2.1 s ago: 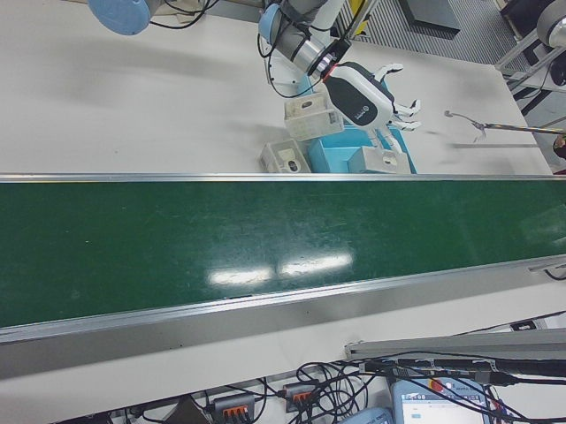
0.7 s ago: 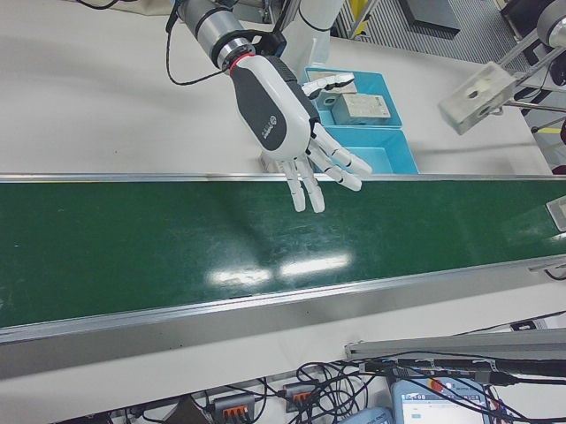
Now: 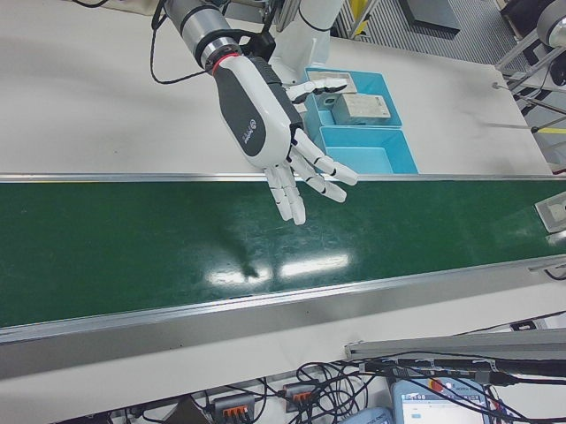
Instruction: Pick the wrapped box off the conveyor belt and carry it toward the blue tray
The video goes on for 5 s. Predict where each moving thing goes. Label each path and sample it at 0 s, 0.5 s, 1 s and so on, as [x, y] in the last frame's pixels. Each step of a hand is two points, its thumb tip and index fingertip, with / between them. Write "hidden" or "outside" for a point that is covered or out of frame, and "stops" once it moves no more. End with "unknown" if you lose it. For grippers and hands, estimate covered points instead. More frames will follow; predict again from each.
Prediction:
wrapped white box: [564, 208] [564, 208] [561, 208] [553, 208] [545, 208] [537, 208] [528, 208] [520, 208] [511, 209] [501, 209] [491, 210]
beige box with holes: [287, 120] [287, 120] [287, 120] [388, 132] [492, 143] [522, 157] [531, 171] stops
beige box with holes: [361, 110] [361, 110] [361, 110] [361, 110] [361, 110] [361, 110] [361, 110] [432, 102] [496, 108] [505, 143] [521, 164]
metal grabber with green handle: [544, 105] [489, 109] [404, 115] [472, 116] [543, 118] [527, 111] [484, 101] [513, 93] [537, 94] [504, 109] [482, 119]
white robot hand: [347, 83]/[356, 180] [346, 86]/[356, 180] [347, 87]/[357, 179] [345, 91]/[356, 183] [343, 94]/[355, 187] [346, 102]/[355, 201] [351, 112]/[356, 218] [352, 115]/[358, 223] [351, 113]/[359, 223] [346, 102]/[355, 221] [340, 106]/[348, 226]
human hand: outside [548, 111]/[537, 126] [486, 115]/[478, 131] outside outside outside [553, 83]/[548, 97] outside outside outside [540, 125]/[545, 131]

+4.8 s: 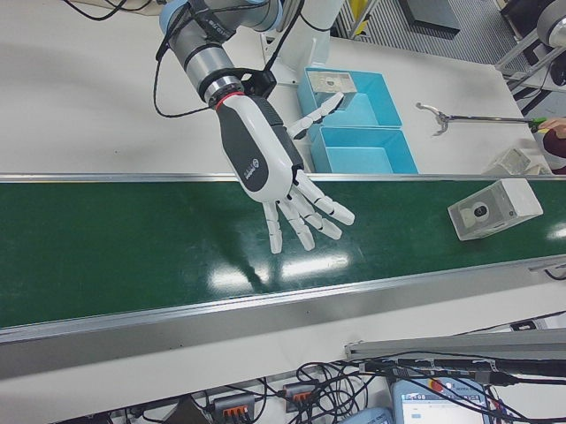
wrapped white box: [494, 209] [483, 210] [472, 210] [461, 210] [449, 211] [436, 211] [423, 212] [410, 212] [396, 213] [382, 213] [367, 212]
beige box with holes: [510, 167] [543, 159] [555, 158] [553, 163] stops
white robot hand: [342, 95]/[353, 220] [334, 126]/[338, 238] [333, 142]/[337, 244] [337, 147]/[344, 242] [339, 150]/[347, 242] [340, 152]/[348, 243] [351, 157]/[360, 249] [358, 161]/[368, 253] [359, 160]/[367, 253] [358, 162]/[366, 254] [357, 165]/[366, 255]

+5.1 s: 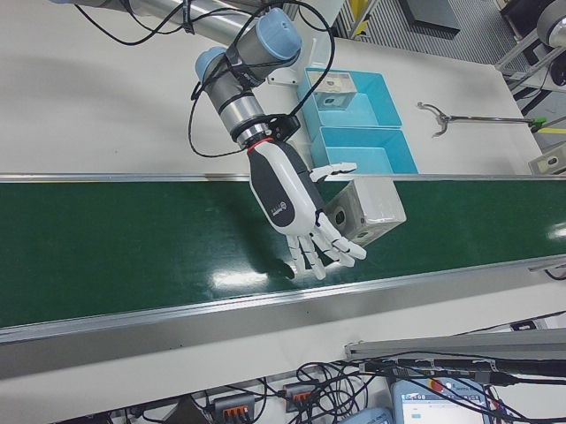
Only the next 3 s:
wrapped white box: [363, 212] [352, 210] [362, 194] [372, 177] [401, 125] [419, 89] [381, 136]
white robot hand: [356, 166]/[365, 255] [356, 169]/[365, 253] [369, 157]/[371, 232] [383, 144]/[377, 211] [400, 96]/[411, 154] [414, 55]/[442, 106] [420, 54]/[455, 106]

